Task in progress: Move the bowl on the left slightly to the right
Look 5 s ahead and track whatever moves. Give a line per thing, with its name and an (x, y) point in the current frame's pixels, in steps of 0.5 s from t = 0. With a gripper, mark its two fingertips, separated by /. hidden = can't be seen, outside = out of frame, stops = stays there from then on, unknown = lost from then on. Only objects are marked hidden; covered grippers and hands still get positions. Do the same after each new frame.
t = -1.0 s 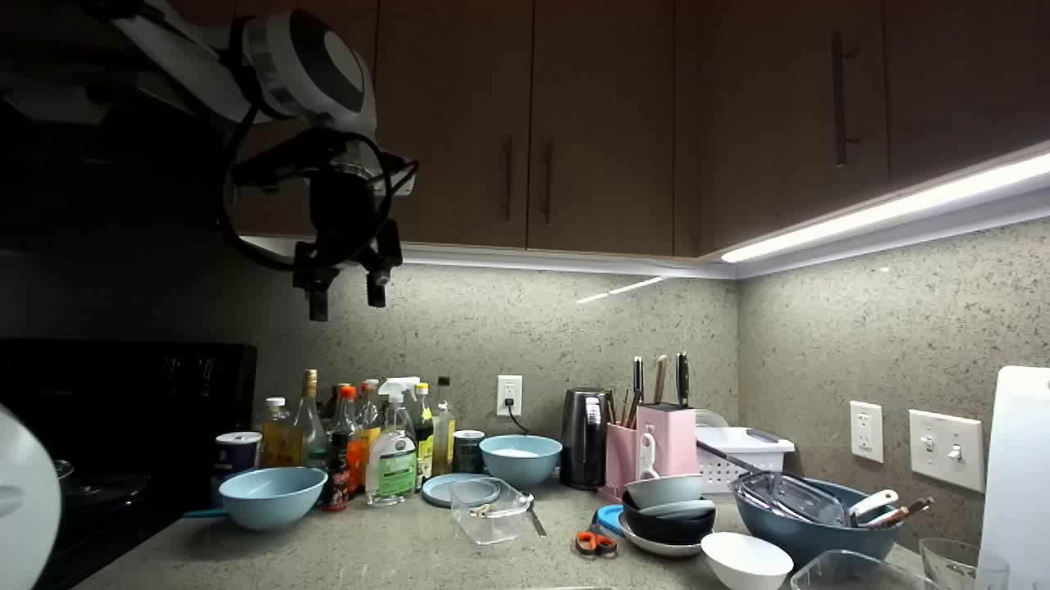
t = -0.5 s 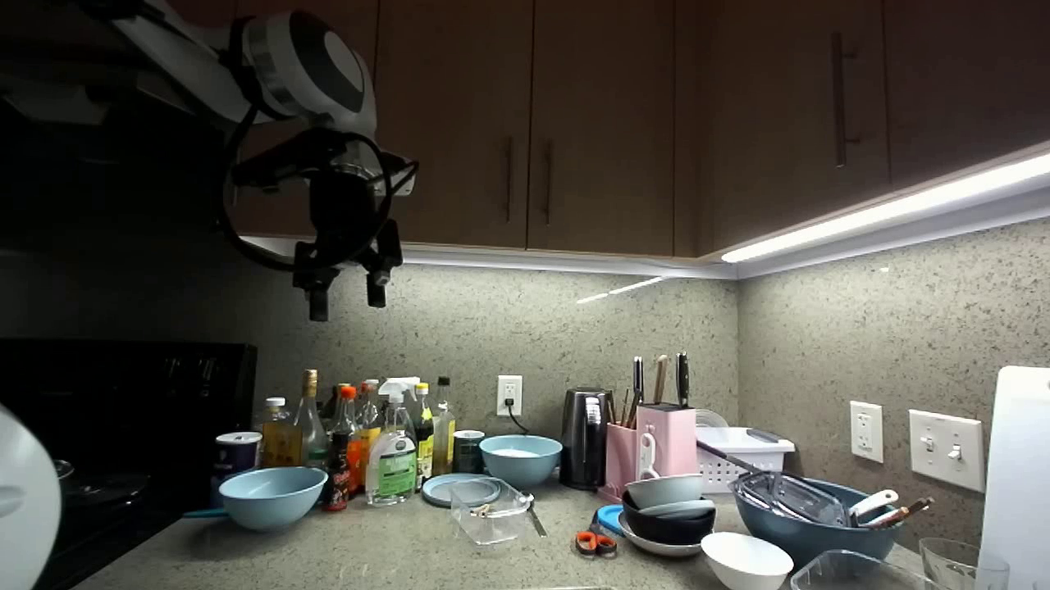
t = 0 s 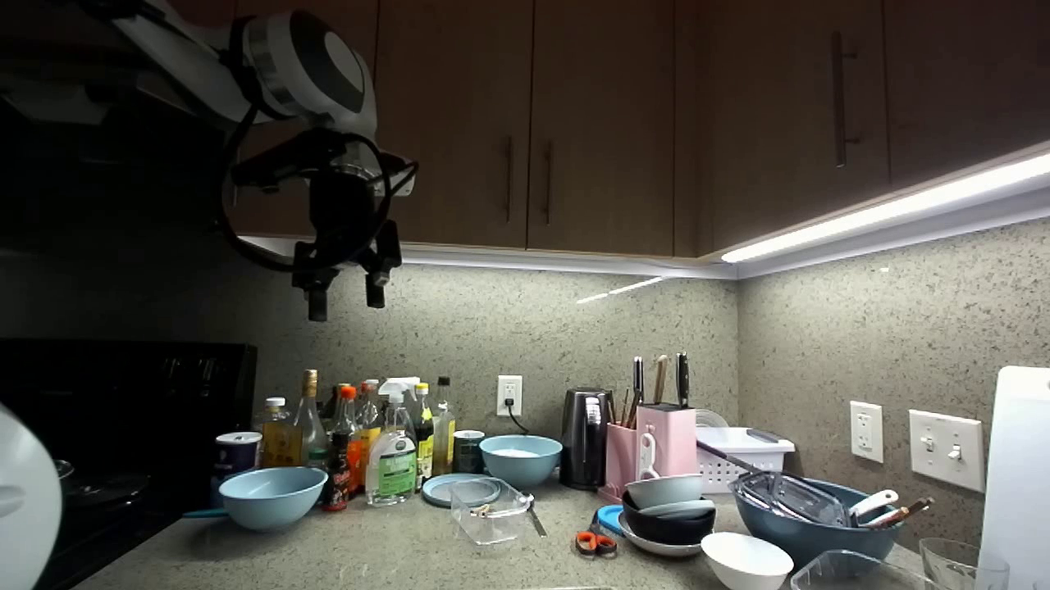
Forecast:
light blue bowl: (272, 497) (272, 497) (272, 497) (272, 497) (272, 497) (272, 497) (272, 497) (271, 497) (268, 499) (280, 501) (325, 498)
gripper: (375, 308)/(323, 321) (340, 341)/(305, 333) (344, 353)/(314, 341) (378, 386)/(345, 379) (377, 421)/(341, 421) (365, 437)/(331, 434) (352, 484)/(319, 481) (341, 484)/(308, 480) (323, 507)/(291, 503) (329, 514)/(315, 511) (367, 487)/(365, 486)

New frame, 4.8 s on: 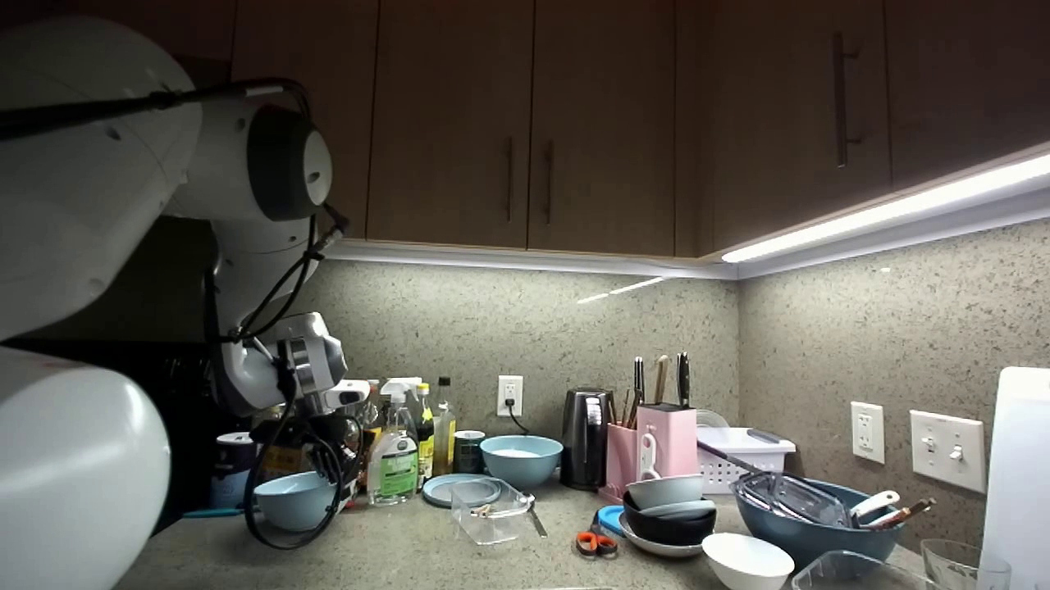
light blue bowl: (300, 500) (363, 495) (345, 503) (336, 507) (366, 510) (387, 511) (387, 513) (381, 516) stops
gripper: (345, 499)/(340, 497) (395, 490)/(393, 489) (376, 503)/(375, 501) (353, 508)/(352, 506) (373, 523)/(373, 521) (417, 527)/(416, 525) (367, 527)/(367, 524) (373, 528)/(373, 526) (384, 537)/(384, 530) (391, 527)/(389, 509) (388, 461)/(379, 444)

